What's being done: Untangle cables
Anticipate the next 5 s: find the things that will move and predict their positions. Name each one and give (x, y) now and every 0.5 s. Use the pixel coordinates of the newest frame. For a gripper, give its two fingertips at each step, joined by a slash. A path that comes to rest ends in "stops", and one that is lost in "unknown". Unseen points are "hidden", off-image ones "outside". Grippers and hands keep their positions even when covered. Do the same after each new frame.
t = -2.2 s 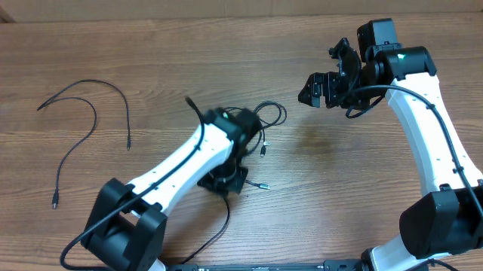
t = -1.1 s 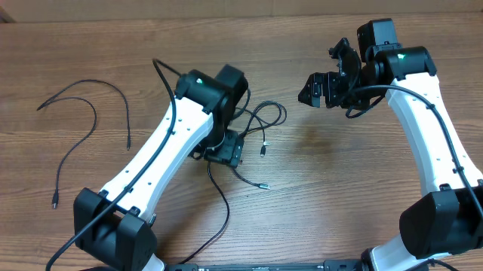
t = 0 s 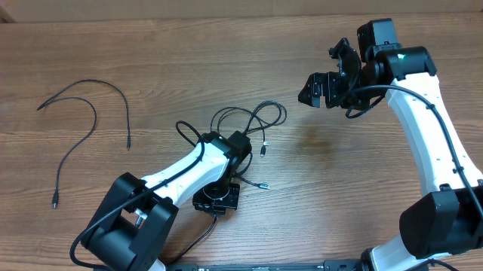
long black cable: (216, 194) (223, 163) (230, 132) (231, 124) (230, 126) (229, 130) (217, 185) stops
black cable with white tag: (251, 124) (257, 116) (263, 108) stops
robot's left gripper: (217, 216)/(217, 216) (231, 169)/(231, 169) (248, 99)/(248, 99) (247, 81)/(248, 81) (244, 83)/(244, 83) (238, 94)/(240, 94) (216, 106)/(243, 107) (234, 108)/(237, 108) (217, 101)/(238, 100) (226, 115)/(237, 113) (221, 135)/(229, 136)
robot's right gripper: (301, 99)/(333, 101) (301, 99)/(333, 101) (301, 99)/(333, 101) (301, 99)/(333, 101) (301, 99)/(333, 101) (301, 99)/(333, 101) (301, 99)/(333, 101) (301, 99)/(333, 101) (301, 94)/(332, 96) (297, 97)/(328, 101) (304, 93)/(311, 95)

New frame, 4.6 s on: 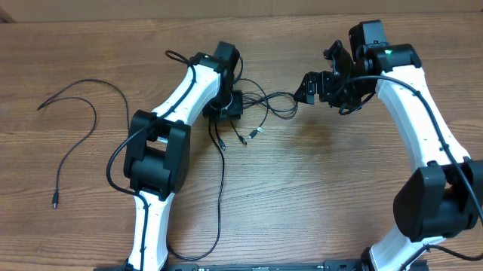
long black cable: (220, 185) (220, 185) (220, 185) (220, 185) (207, 191) stops
black cable with white tag: (263, 108) (263, 108) (263, 108) (261, 108) (251, 123) (253, 127) (255, 131) stops
robot's left gripper: (224, 122)/(236, 121) (228, 138)/(237, 139) (247, 143)/(259, 144) (245, 144)/(258, 144) (237, 151)/(246, 151) (242, 151)/(253, 152) (259, 159)/(271, 165) (263, 153)/(274, 158) (261, 158)/(269, 163) (262, 163)/(262, 163) (269, 145)/(277, 149)
robot's right gripper: (297, 98)/(327, 102) (306, 94)/(306, 94) (297, 88)/(305, 91) (288, 112)/(291, 113) (275, 152)/(276, 152) (283, 146)/(310, 155) (324, 130)/(350, 147) (325, 129)/(351, 146) (325, 129)/(351, 146) (325, 129)/(350, 146) (321, 127)/(347, 143)

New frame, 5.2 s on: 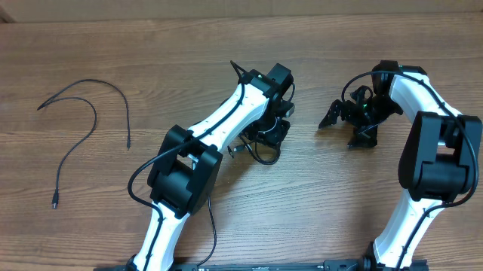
black cable with white tag: (255, 132) (255, 132) (255, 132) (255, 132) (252, 132) (250, 132) (250, 132) (250, 131) (250, 127) stops
robot's left gripper: (268, 144)/(279, 148) (268, 145)/(281, 148) (263, 145)/(280, 148) (267, 144)/(279, 146) (259, 145)/(271, 147) (256, 148)/(265, 150) (252, 152)/(266, 154) (266, 155)/(266, 155) (274, 115)/(275, 115) (250, 57)/(250, 57) (245, 81)/(245, 81)
robot's right gripper: (321, 127)/(347, 143) (321, 127)/(347, 143) (320, 115)/(345, 130) (322, 92)/(347, 104) stops

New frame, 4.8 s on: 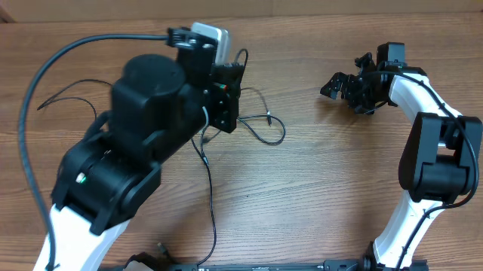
long black cable: (208, 186) (208, 186) (208, 186) (208, 186) (208, 186) (208, 186) (208, 186) (210, 184) (215, 182) (219, 182) (218, 176)
black cable with white tag: (251, 120) (253, 129) (255, 136) (256, 135) (256, 135) (254, 135) (250, 135) (252, 132) (252, 125) (245, 119) (237, 119)
robot's left gripper: (240, 69)/(240, 69) (255, 95)/(257, 96) (239, 122)/(266, 128) (247, 133)/(258, 135) (251, 132)/(260, 132) (235, 123)/(247, 119) (239, 127)/(245, 125) (253, 121)/(254, 121) (252, 96)/(252, 96) (234, 80)/(234, 80) (246, 46)/(246, 46)
robot's right gripper: (323, 92)/(348, 102) (323, 92)/(348, 102) (323, 92)/(348, 102) (323, 92)/(348, 102) (323, 92)/(348, 102) (323, 92)/(348, 102) (323, 92)/(348, 102) (323, 92)/(348, 102) (323, 90)/(347, 100) (309, 105)/(326, 119) (294, 108)/(302, 120)

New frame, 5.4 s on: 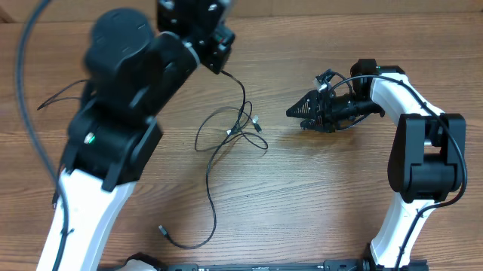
long black cable: (214, 162) (215, 173) (211, 173) (216, 174) (223, 152) (232, 136) (240, 122) (215, 149) (225, 158) (228, 165) (231, 175)
black cable with white tag: (232, 132) (231, 145) stops
robot's left gripper: outside (223, 78)/(224, 79) (177, 106)/(177, 106) (224, 122)/(224, 122) outside outside (217, 19)/(217, 19) (222, 89)/(222, 89) (254, 128)/(255, 128) (267, 164)/(267, 165) (264, 181)/(264, 181)
robot's right gripper: (289, 114)/(300, 124) (291, 118)/(305, 126) (294, 119)/(313, 123) (295, 117)/(314, 119) stops

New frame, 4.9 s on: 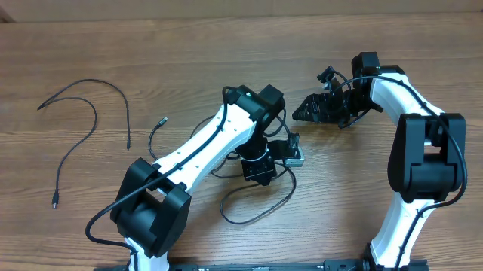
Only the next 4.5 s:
long black cable: (231, 175) (230, 172) (230, 168) (230, 165) (230, 166) (228, 168) stops
robot's left gripper: (266, 183)/(266, 183) (264, 175)/(264, 175) (273, 149)/(273, 149) (275, 149)/(275, 149) (272, 138)/(272, 152) (257, 144)/(259, 165) (248, 151)/(252, 172) (242, 158)/(246, 175) (242, 158)/(245, 172) (240, 159)/(242, 167)

